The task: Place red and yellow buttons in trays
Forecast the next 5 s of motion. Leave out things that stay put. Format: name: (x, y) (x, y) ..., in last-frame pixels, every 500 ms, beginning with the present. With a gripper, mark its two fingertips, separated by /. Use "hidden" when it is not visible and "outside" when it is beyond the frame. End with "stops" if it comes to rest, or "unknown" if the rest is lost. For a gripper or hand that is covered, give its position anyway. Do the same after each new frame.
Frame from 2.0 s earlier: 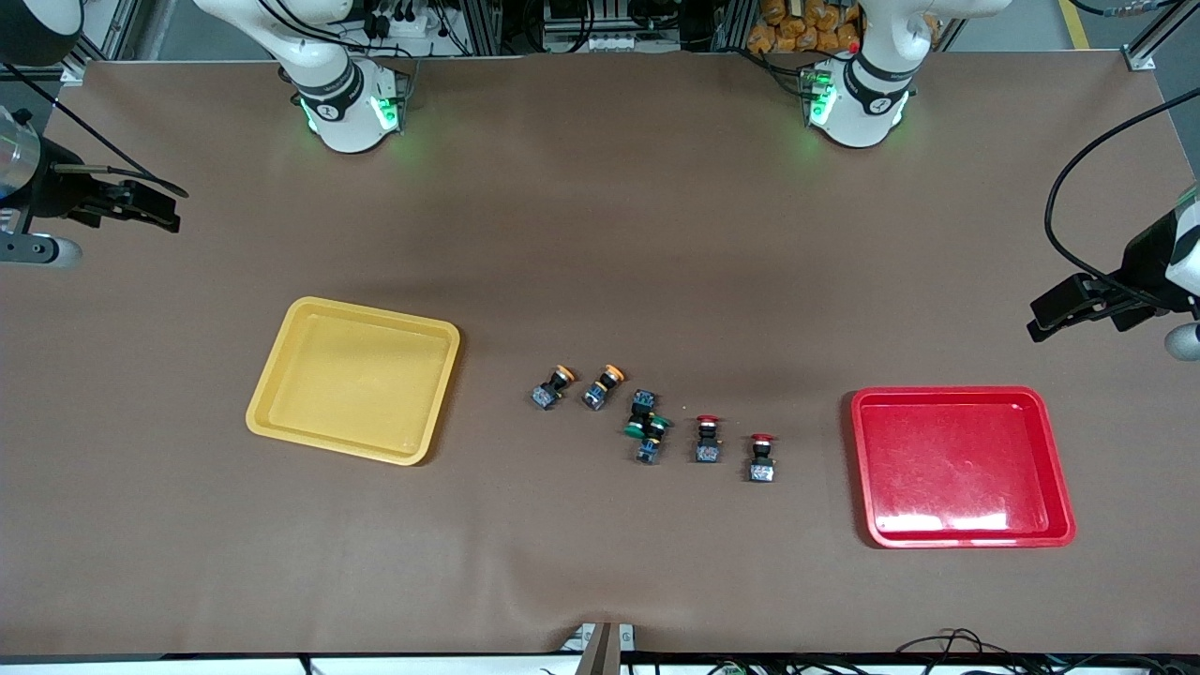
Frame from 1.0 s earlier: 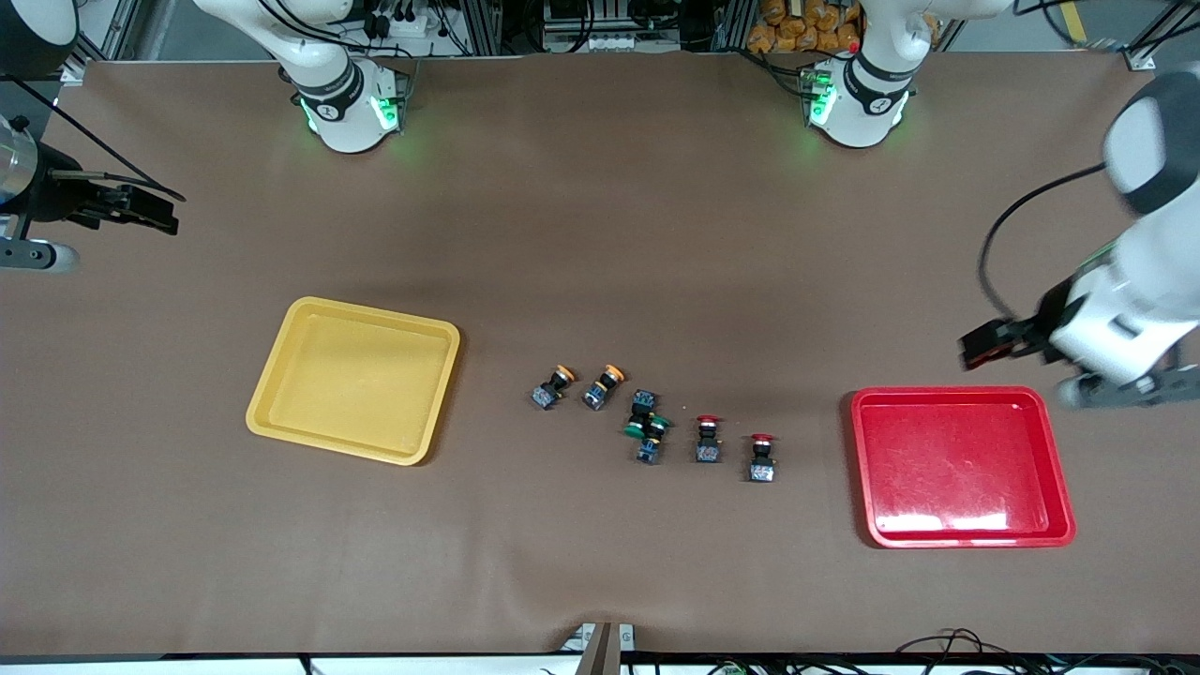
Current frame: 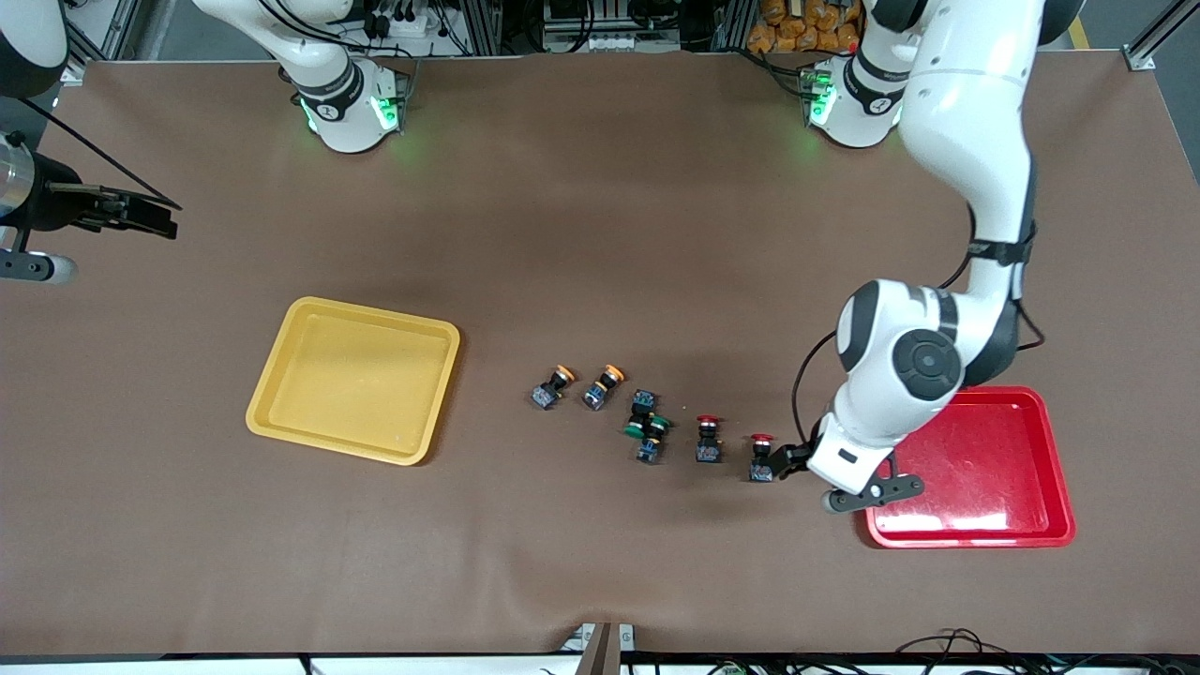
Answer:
red push button: (761, 458) (761, 458) hidden hidden hidden hidden hidden (894, 465) (893, 466) (887, 468) hidden
robot's left gripper: (782, 475)/(835, 463) (748, 484)/(798, 474) (736, 484)/(784, 475) (749, 486)/(773, 483) (780, 490)/(802, 486) (820, 501)/(843, 496) (888, 503)/(911, 498) (885, 495)/(907, 492) (885, 495)/(908, 492) (867, 495)/(920, 489) (862, 501)/(916, 495)

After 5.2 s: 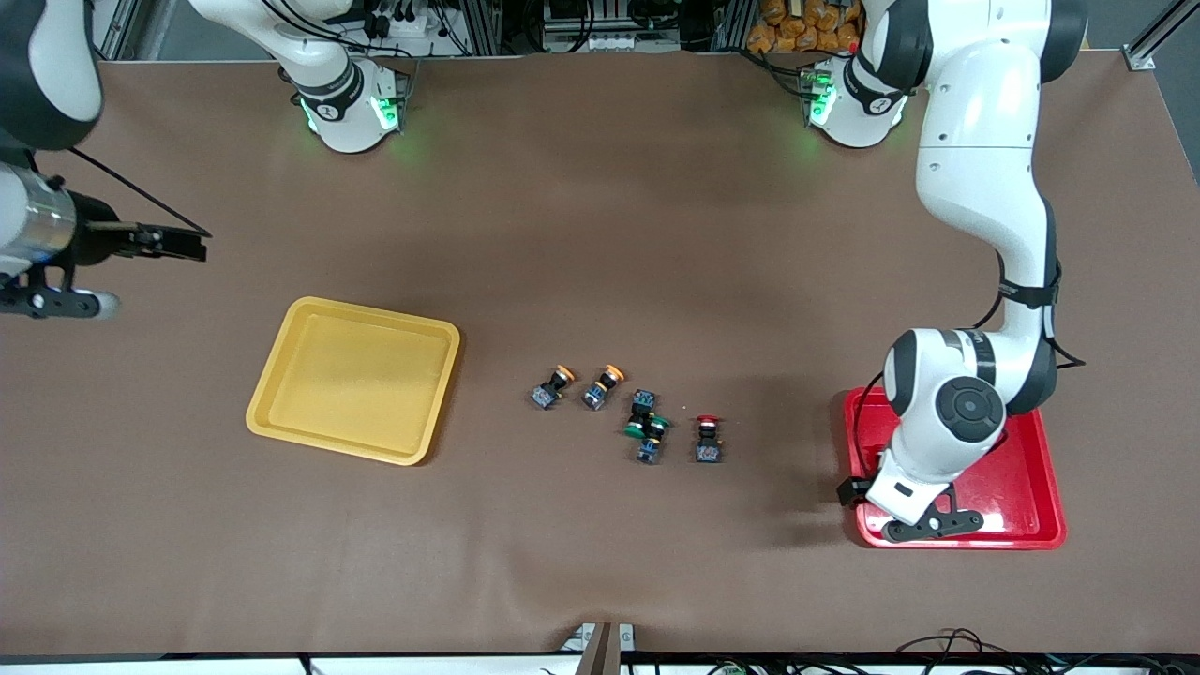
red push button: (707, 439) (707, 439) (707, 439) (707, 439) hidden hidden hidden hidden (936, 486) (960, 469) (965, 462)
yellow push button: (553, 386) (553, 386) (553, 386) (553, 386) (553, 386) (547, 382) (540, 377) (408, 379) (316, 383) stops
robot's left gripper: (853, 505)/(906, 496) (776, 497)/(827, 483) (728, 480)/(780, 469) (699, 470)/(749, 462) (683, 463)/(733, 456) (694, 464)/(718, 460) (706, 476)/(728, 472) (808, 524)/(830, 516) (911, 530)/(935, 523) (965, 498)/(988, 493) (955, 482)/(986, 476)
robot's right gripper: (138, 251)/(204, 254) (229, 299)/(290, 305) (370, 331)/(415, 361) (476, 363)/(509, 400) (524, 375)/(551, 411) (541, 377)/(563, 405) (536, 378)/(549, 395) (410, 372)/(429, 387) (301, 382)/(322, 391) (292, 373)/(332, 390) (357, 362)/(396, 390)

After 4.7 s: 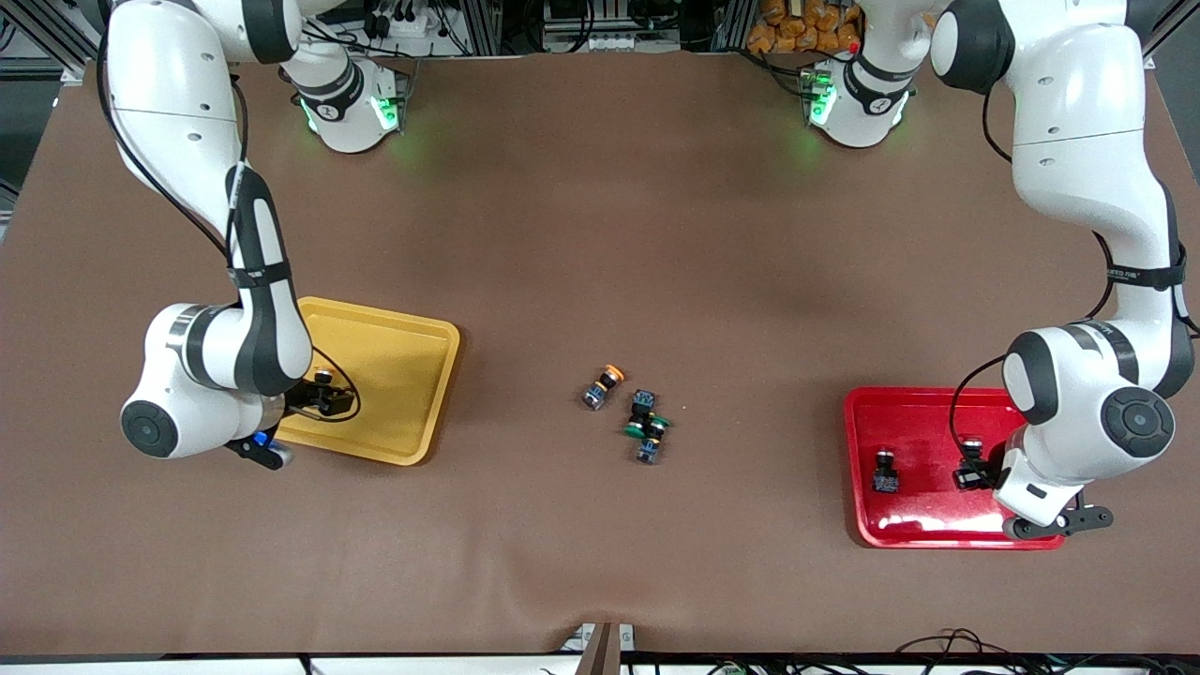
yellow push button: (602, 386) (602, 386) (602, 386) (602, 386) (602, 386) (599, 386) (480, 376) (369, 381) (356, 394) stops
robot's left gripper: (963, 486)/(986, 482) (951, 484)/(995, 476) (964, 493)/(1016, 482) (1024, 489)/(1085, 480) (1052, 417)/(1127, 412) (1057, 359)/(1136, 353) (1067, 309)/(1147, 303) (1054, 297)/(1131, 293) stops
robot's right gripper: (307, 368)/(351, 389) (396, 359)/(433, 389) (505, 371)/(533, 412) (561, 378)/(587, 416) (579, 379)/(602, 413) (593, 393)/(602, 406) (477, 378)/(491, 392) (362, 382)/(378, 392) (346, 373)/(391, 399) (337, 374)/(388, 394) (237, 385)/(298, 373)

